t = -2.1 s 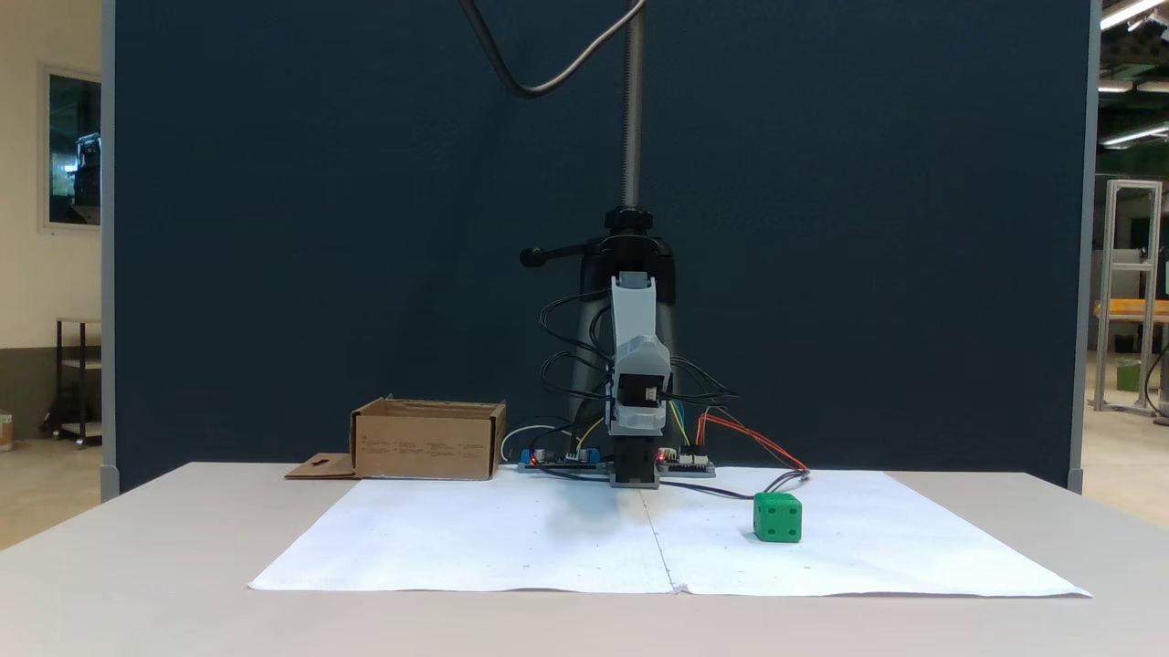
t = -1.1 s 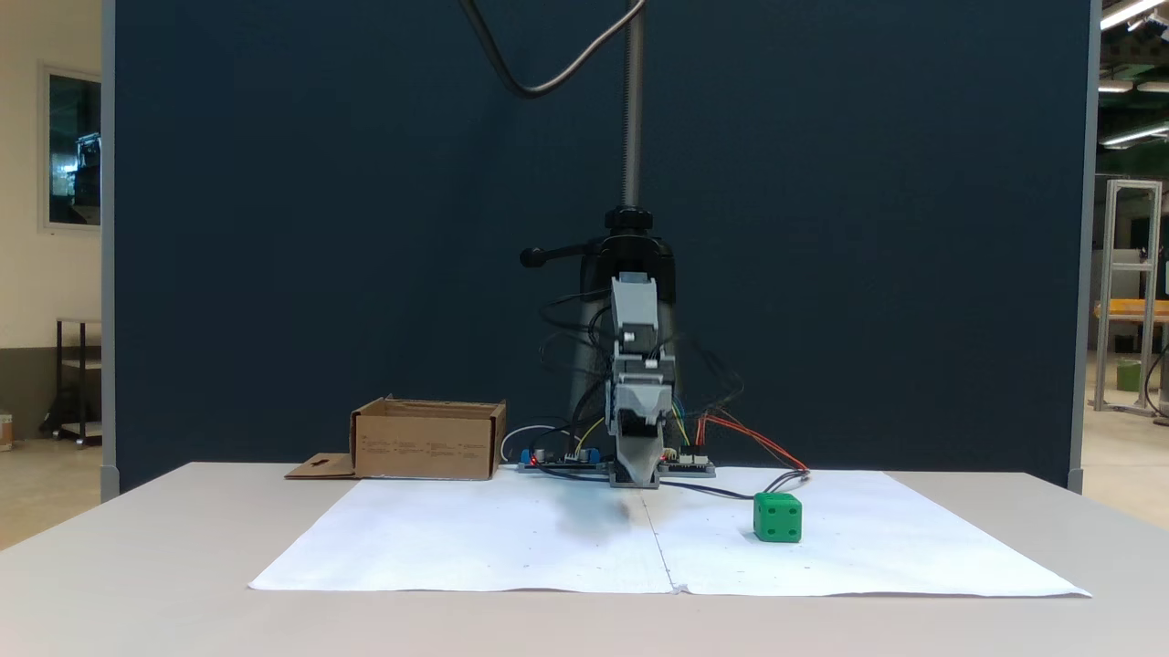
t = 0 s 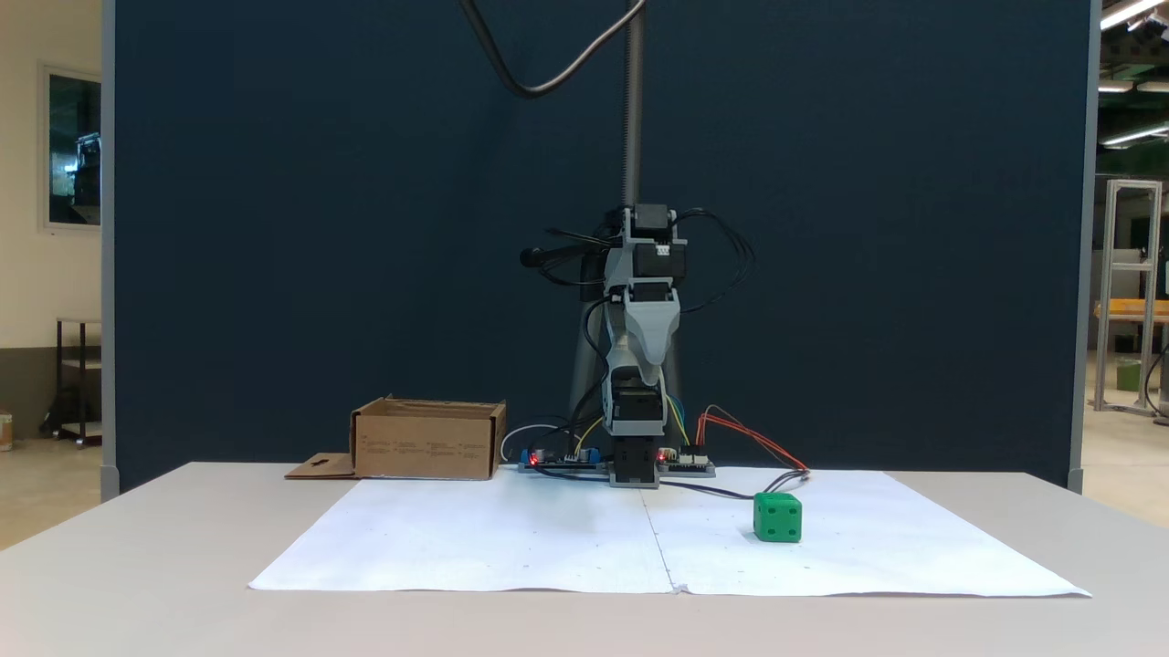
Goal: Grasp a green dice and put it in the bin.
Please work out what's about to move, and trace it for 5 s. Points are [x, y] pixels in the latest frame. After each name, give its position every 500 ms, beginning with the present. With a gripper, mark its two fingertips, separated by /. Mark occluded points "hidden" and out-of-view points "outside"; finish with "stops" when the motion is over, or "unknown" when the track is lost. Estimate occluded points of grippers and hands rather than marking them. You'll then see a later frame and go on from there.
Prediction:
grey robot gripper: [656, 363]/[650, 365] [704, 368]/[699, 369] [746, 372]/[741, 370] [764, 379]/[754, 382] [775, 385]/[758, 394] [781, 402]/[763, 408] [789, 426]/[769, 428] [788, 447]/[769, 447] [784, 468]/[767, 464] [780, 489]/[765, 482] [783, 503]/[767, 497]

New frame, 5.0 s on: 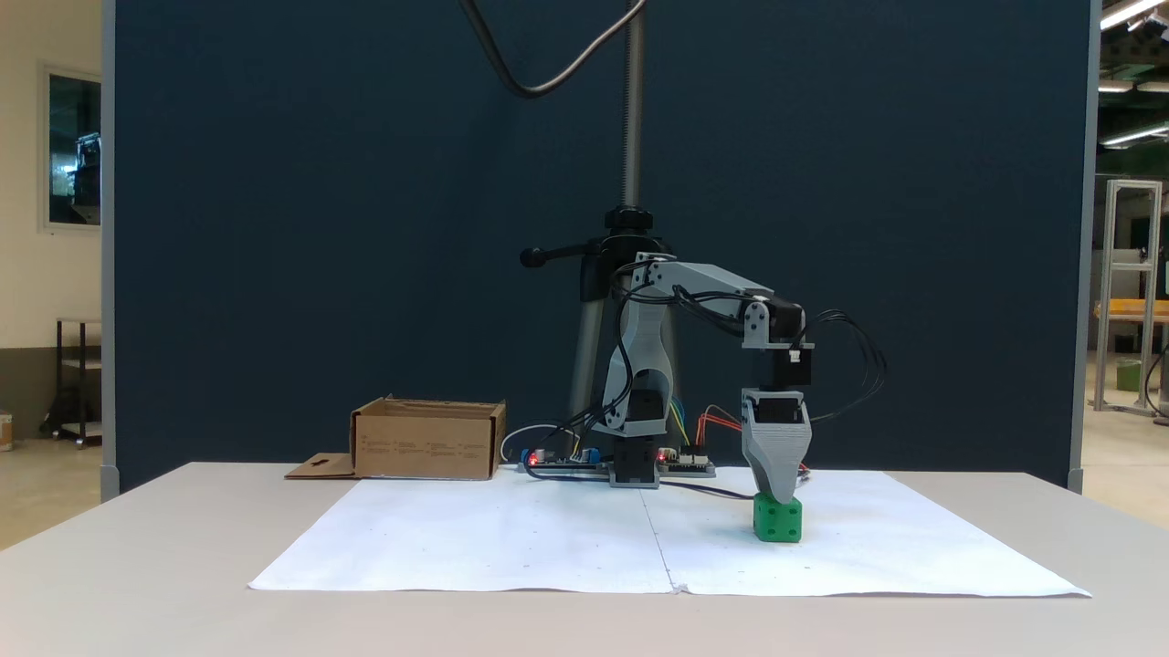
green dice: [778, 516] [778, 516] [778, 516] [776, 516] [779, 476] [785, 399] [729, 378] [568, 360] [444, 350] hidden hidden
grey robot gripper: [784, 502]/[767, 496] [782, 515]/[767, 510] [781, 532]/[769, 525] [774, 540]/[769, 529] [778, 499]/[773, 490] [783, 421]/[778, 416] [721, 397]/[727, 395] [544, 375]/[576, 378] [407, 363]/[459, 373] [408, 369]/[461, 379] [409, 376]/[463, 386]

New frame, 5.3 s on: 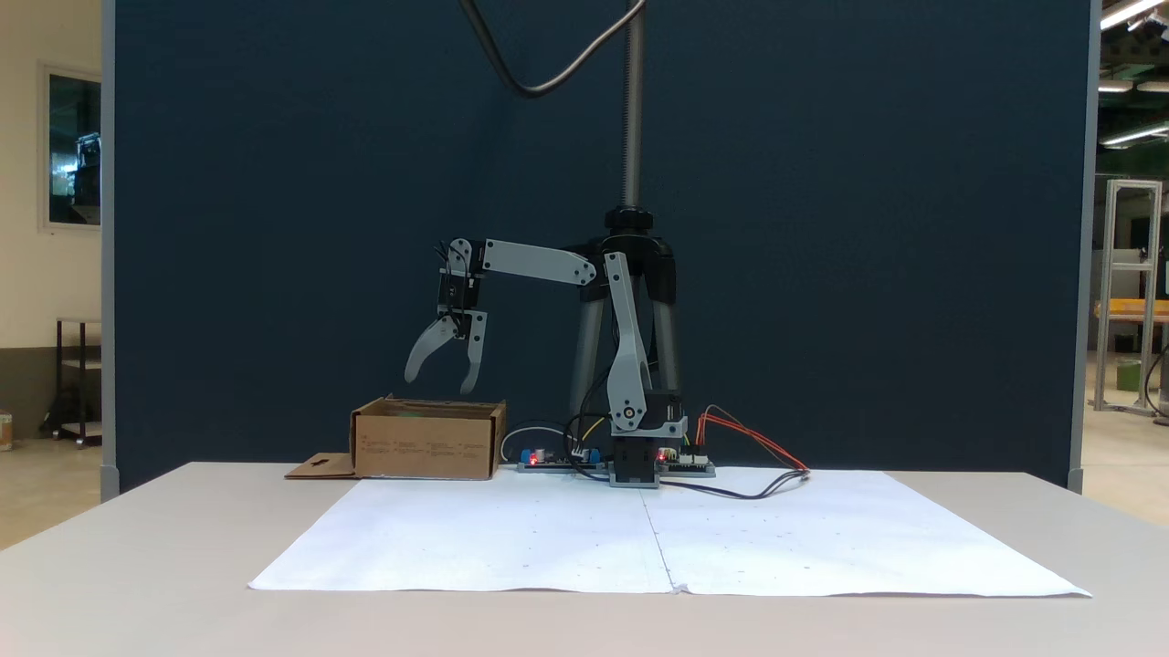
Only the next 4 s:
grey robot gripper: [409, 380]/[464, 391] [462, 350]/[508, 374] [515, 320]/[553, 358] [602, 288]/[616, 342] [686, 318]/[681, 345] [654, 439]/[651, 442] [641, 481]/[639, 479] [637, 493]/[635, 493] [633, 457]/[633, 463]

